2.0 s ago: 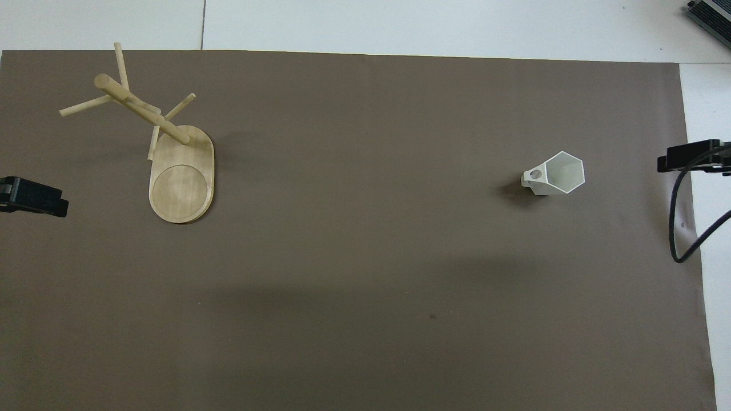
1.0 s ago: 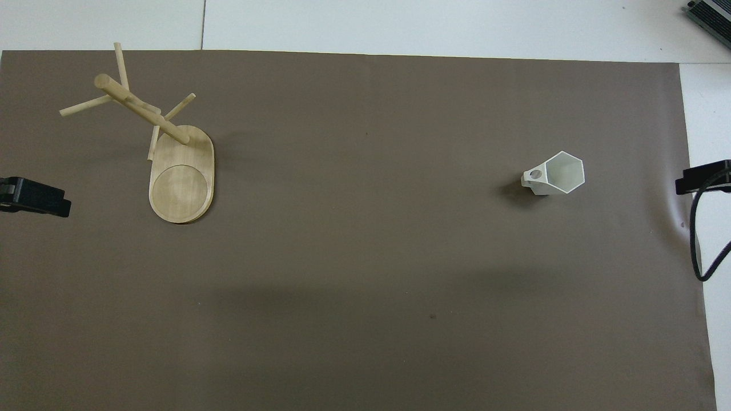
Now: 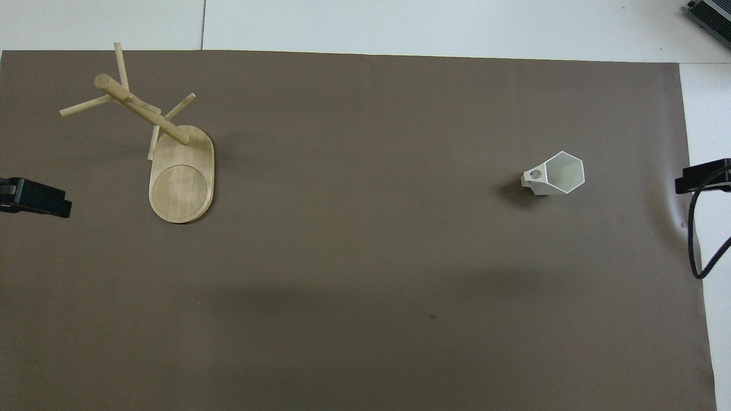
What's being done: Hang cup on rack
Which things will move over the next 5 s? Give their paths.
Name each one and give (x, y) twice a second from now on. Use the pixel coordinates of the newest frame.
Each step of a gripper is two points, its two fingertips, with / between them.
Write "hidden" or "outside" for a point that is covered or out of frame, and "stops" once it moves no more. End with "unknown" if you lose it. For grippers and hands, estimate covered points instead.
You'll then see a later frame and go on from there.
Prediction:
robot's right gripper: outside/(682, 186) outside/(680, 186) outside/(680, 186) outside/(680, 187) outside/(673, 191) outside/(671, 190) outside/(673, 178) (691, 173)/(635, 172) (646, 154)/(598, 153) (612, 163)/(569, 159) (605, 169)/(563, 165)

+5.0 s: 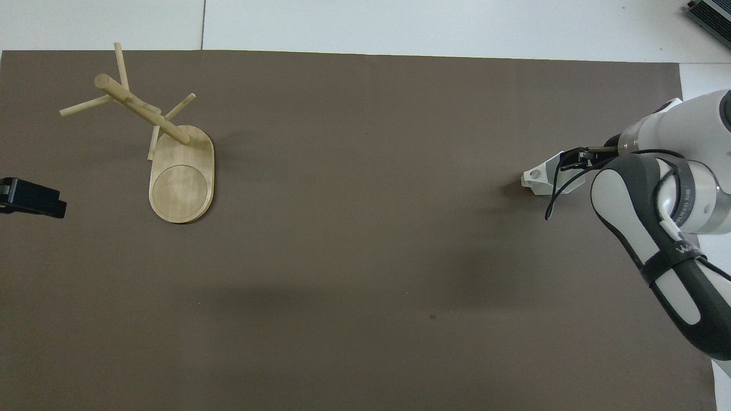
white hexagonal cup: (555, 174) (555, 174) (555, 174) (555, 174) (553, 172) (550, 170) (544, 168) (527, 164) (504, 159) (438, 167) (375, 191)
robot's left gripper: (58, 208)/outside (58, 208)/outside (58, 208)/outside (58, 209)/outside (58, 209)/outside (58, 209)/outside (58, 209)/outside (58, 209)/outside (58, 209)/outside (61, 209)/outside (94, 203)/(25, 215)
robot's right gripper: (604, 169)/(562, 166) (600, 169)/(559, 165) (598, 170)/(559, 165) (580, 169)/(566, 168) (571, 168)/(568, 167) (571, 167)/(568, 167) (560, 167)/(558, 166) (553, 162)/(550, 161) (506, 163)/(504, 162) (459, 166)/(457, 165) (404, 190)/(401, 189)

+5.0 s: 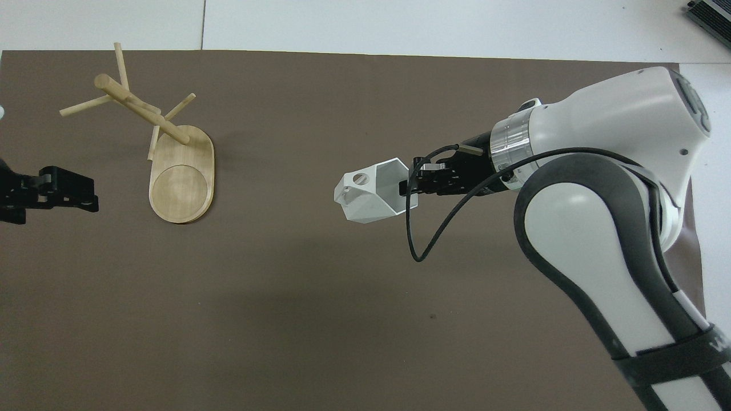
white hexagonal cup: (376, 191) (354, 191) (302, 183) (261, 180) (251, 184) (231, 183) (216, 186) (216, 186) (216, 186) (212, 191) (211, 191)
robot's left gripper: (91, 203)/(21, 215) (139, 187)/(86, 226) (172, 175)/(143, 234) (185, 160)/(173, 221) (193, 152)/(184, 212) (200, 166)/(189, 225) (202, 166)/(190, 226) (201, 168)/(189, 229) (202, 170)/(190, 230) (204, 180)/(196, 222) (203, 180)/(195, 222)
robot's right gripper: (407, 188)/(404, 188) (358, 189)/(355, 188) (313, 181)/(311, 180) (291, 189)/(288, 188) (288, 186)/(285, 185) (271, 187)/(268, 186) (256, 190)/(253, 189) stops

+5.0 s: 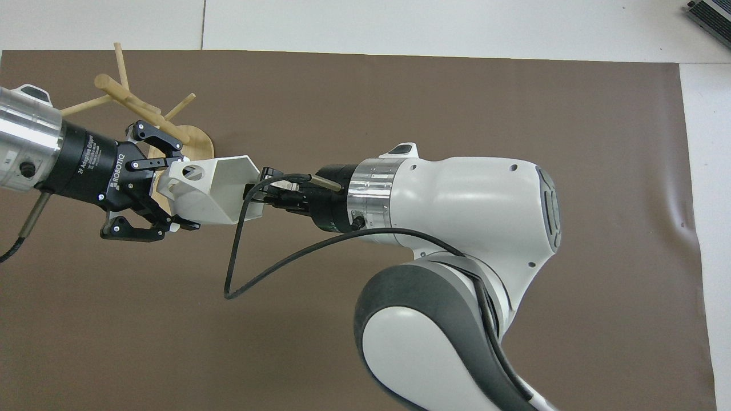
white hexagonal cup: (211, 191) (209, 188) (210, 175) (215, 156) (209, 142) (203, 133) (193, 126) (181, 119) (172, 114) (168, 115) (166, 116)
robot's left gripper: (203, 180)/(195, 222) (199, 180)/(193, 223) (199, 172)/(198, 213) (195, 160)/(207, 194) (187, 156)/(207, 182) (183, 150)/(206, 171) (177, 146)/(201, 163) (163, 143)/(189, 156) (160, 138)/(187, 147) stops
robot's right gripper: (251, 194)/(248, 192) (262, 196)/(239, 187) (280, 201)/(232, 181) (285, 196)/(237, 176) (333, 163)/(288, 143) (404, 144)/(359, 132) (482, 149)/(436, 148) (546, 156)/(498, 161) (600, 166)/(549, 170) (649, 173)/(596, 172) (680, 177)/(627, 172)

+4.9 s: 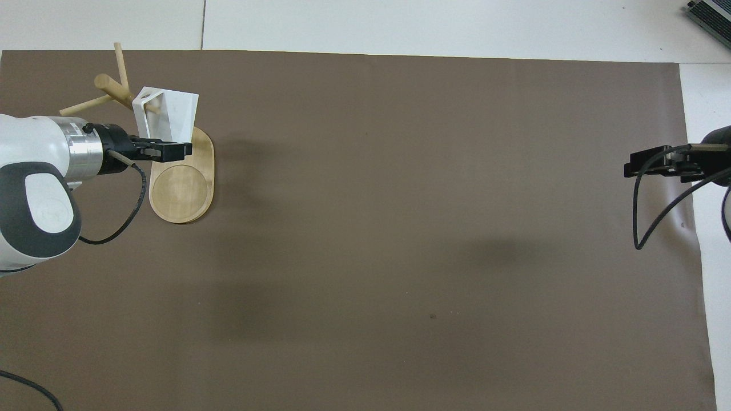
robot's left gripper: (160, 144)/(187, 148) (155, 144)/(182, 147) (155, 144)/(182, 148) (155, 145)/(182, 148) (149, 145)/(177, 148) (145, 147)/(178, 150) (132, 160)/(165, 173) (127, 168)/(155, 203) (139, 167)/(144, 218) (144, 176)/(120, 226) (141, 178)/(95, 211)
robot's right gripper: (681, 176)/(628, 171) (682, 185)/(629, 180) (699, 191)/(643, 186) (702, 192)/(645, 187) (712, 190)/(652, 187) (714, 184)/(654, 180) stops

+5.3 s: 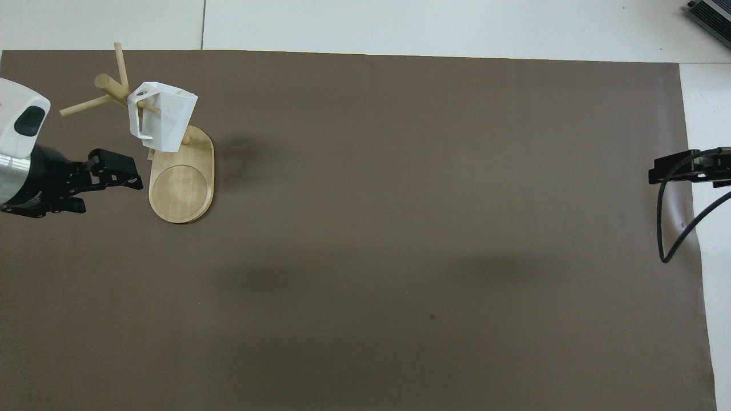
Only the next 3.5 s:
robot's left gripper: (137, 182)/(83, 205) (121, 188)/(60, 194) (91, 189)/(26, 192) (87, 190)/(21, 193) (87, 200)/(21, 203) (78, 206)/(11, 210) (69, 206)/(1, 211) (67, 207)/outside

